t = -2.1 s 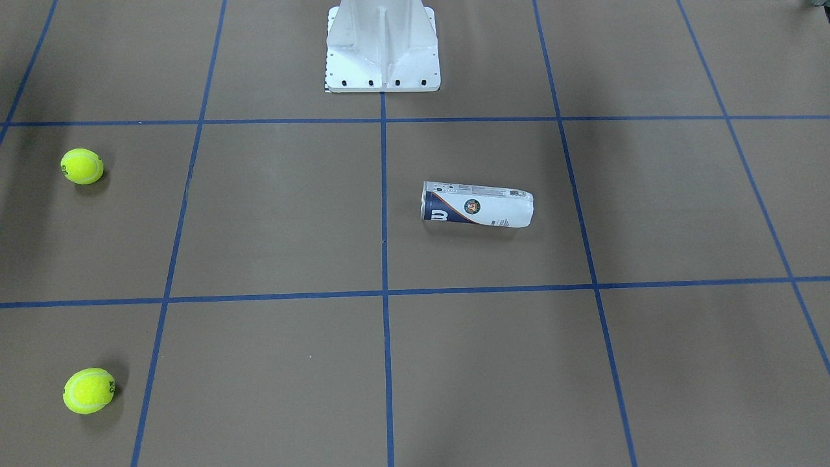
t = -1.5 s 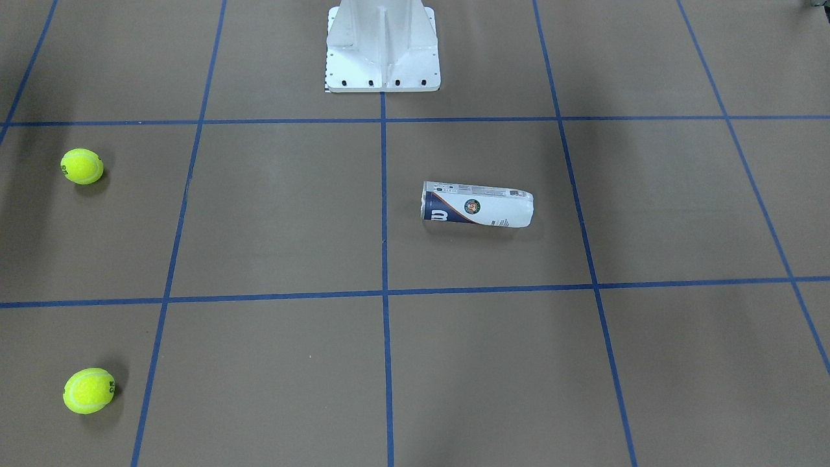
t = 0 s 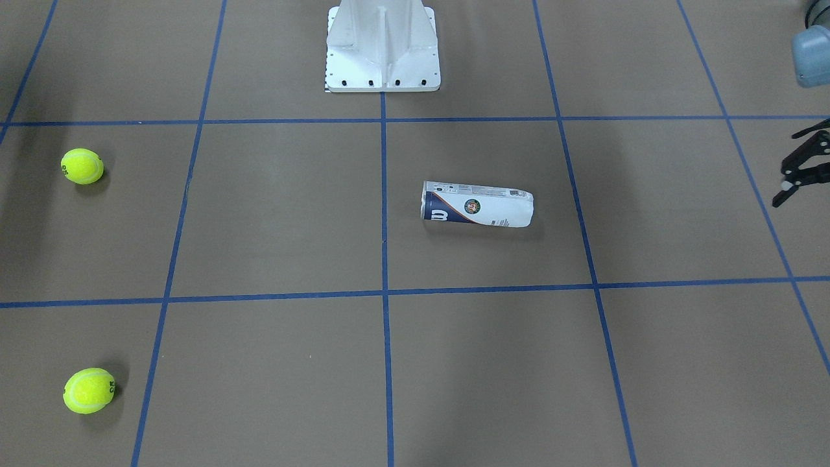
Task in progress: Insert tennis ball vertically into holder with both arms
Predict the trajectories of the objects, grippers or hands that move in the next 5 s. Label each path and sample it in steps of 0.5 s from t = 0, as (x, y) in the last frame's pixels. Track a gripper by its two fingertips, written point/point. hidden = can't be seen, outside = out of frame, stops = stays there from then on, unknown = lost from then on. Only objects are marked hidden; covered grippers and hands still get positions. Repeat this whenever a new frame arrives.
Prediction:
robot's left gripper: outside/(785, 204) (625, 242)/(587, 197) (489, 232)/(472, 193) (449, 212)/(443, 175) (436, 204)/(436, 168) (428, 211)/(429, 175) (428, 217)/(429, 182) (423, 226)/(425, 190) (425, 228)/(426, 192) (427, 229)/(428, 198) (419, 223)/(420, 193)

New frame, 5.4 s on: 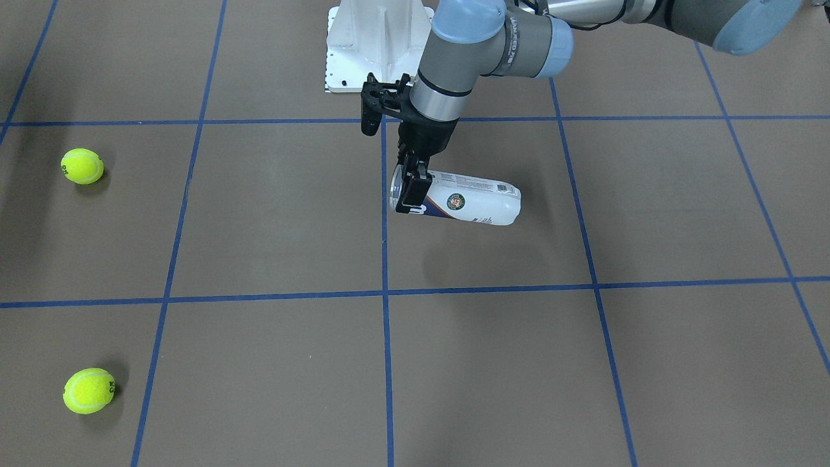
white and blue tennis ball can: (455, 197) (412, 190) (379, 195) (369, 222) (373, 234) (383, 237) (389, 238) stops
robot's left gripper: (403, 211)/(400, 181) (357, 192)/(347, 158) (345, 208)/(328, 171) (363, 229)/(337, 190) (374, 228)/(345, 190) (389, 241)/(360, 206) (399, 249)/(368, 214) (408, 253)/(373, 215) stops
robot's right gripper: outside outside outside outside outside outside outside outside outside (5, 163)/outside (67, 171)/(18, 176)

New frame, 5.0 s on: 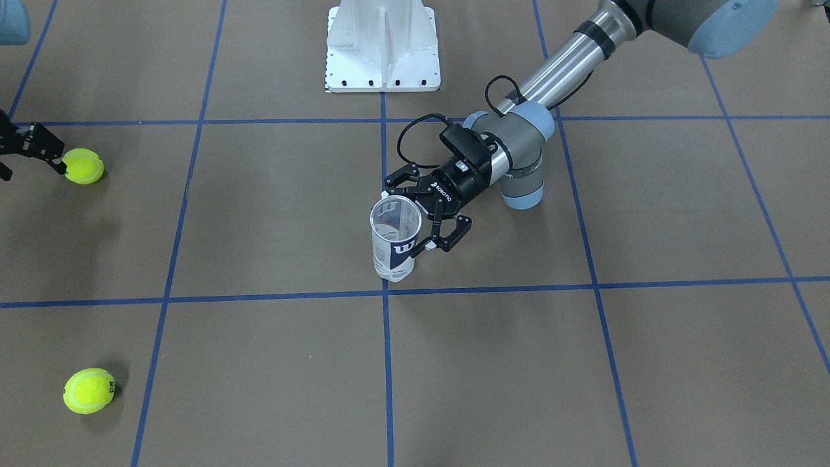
yellow tennis ball: (82, 166) (83, 166) (84, 166) (86, 166) (144, 173) (206, 181) (267, 189) (325, 192) (373, 194) (391, 201) (393, 234)
robot's right gripper: (66, 171)/(17, 176) (95, 171)/(48, 174) (106, 168)/(61, 170) (111, 168)/(78, 170) (156, 196)/(122, 202) (225, 224)/(185, 227) (294, 200)/(249, 200) (369, 205)/(322, 203) (409, 203)/(362, 200) (420, 202)/(365, 198) (425, 200)/(360, 195)

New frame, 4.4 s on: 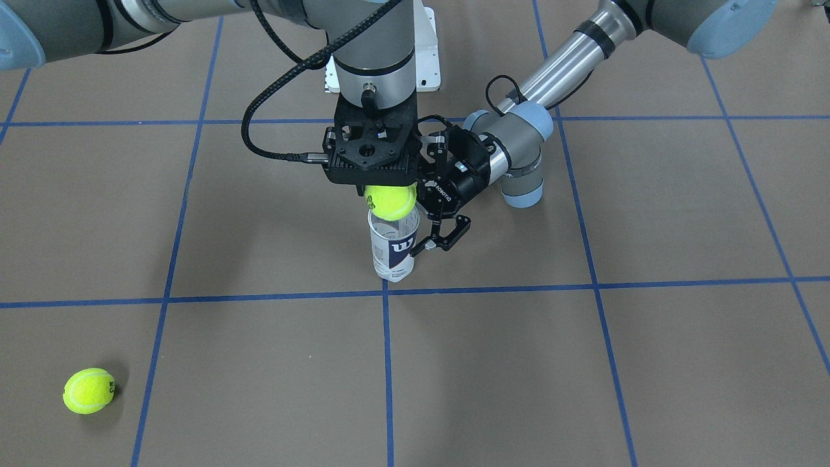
yellow tennis ball: (390, 197) (393, 230) (394, 252) stops
yellow tennis ball: (89, 390) (89, 390) (89, 390) (89, 390) (89, 390) (89, 390) (89, 390) (91, 391) (106, 393) (129, 379) (178, 332)
robot's right gripper: (417, 203)/(367, 199) (425, 200)/(361, 195) (382, 224)/(315, 222) (216, 291)/(139, 302) (95, 382)/(21, 403) (89, 394)/(21, 415) (111, 381)/(49, 401) (117, 374)/(58, 393) (111, 388)/(67, 401) (165, 361)/(120, 369) (261, 260)/(216, 263)

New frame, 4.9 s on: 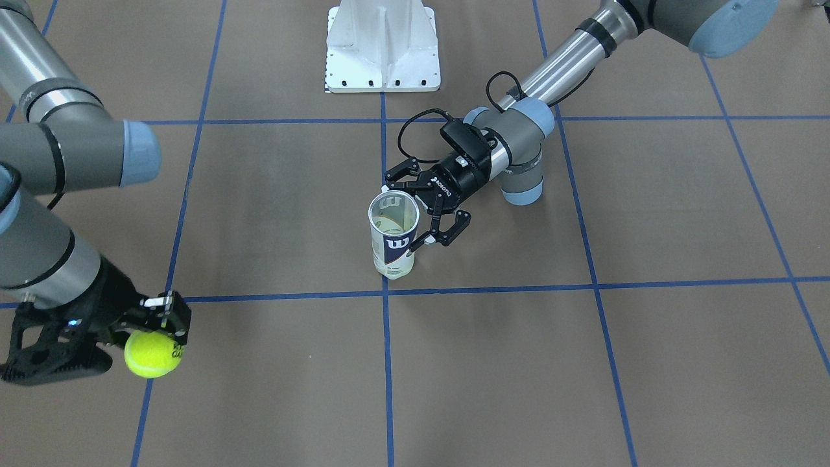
yellow tennis ball: (153, 352) (238, 286) (322, 220) (388, 177) (392, 216) (393, 232) stops
robot's left gripper: (408, 247)/(373, 209) (407, 247)/(373, 209) (407, 247)/(373, 209) (407, 247)/(373, 209) (407, 247)/(373, 209) (407, 246)/(373, 208) (397, 234)/(361, 194) (420, 230)/(380, 189) (515, 227)/(464, 191) (638, 252)/(574, 219) (820, 262)/(745, 227)
robot's right gripper: (226, 289)/(180, 294) (348, 210)/(303, 211) (407, 175)/(363, 176) (414, 173)/(367, 175) (422, 169)/(359, 173) (403, 183)/(338, 187) (293, 234)/(221, 243) (142, 271)/(63, 287) outside outside outside

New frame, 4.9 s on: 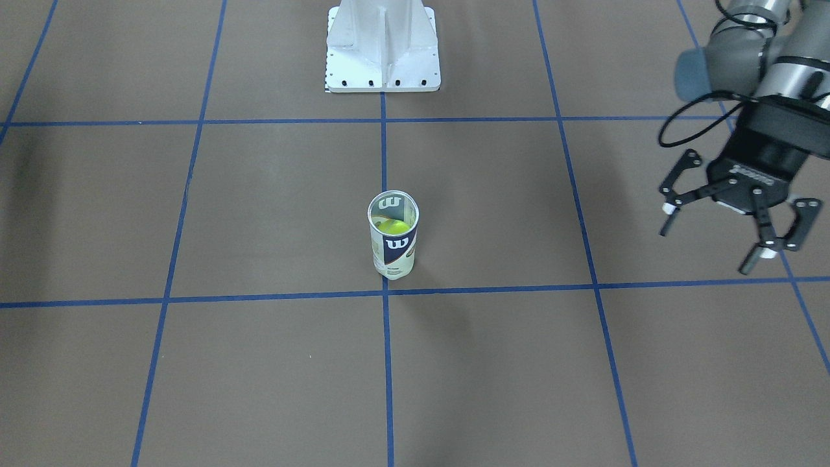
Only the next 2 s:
robot's left gripper: (774, 270)/(700, 236) outside/(811, 205) outside outside outside

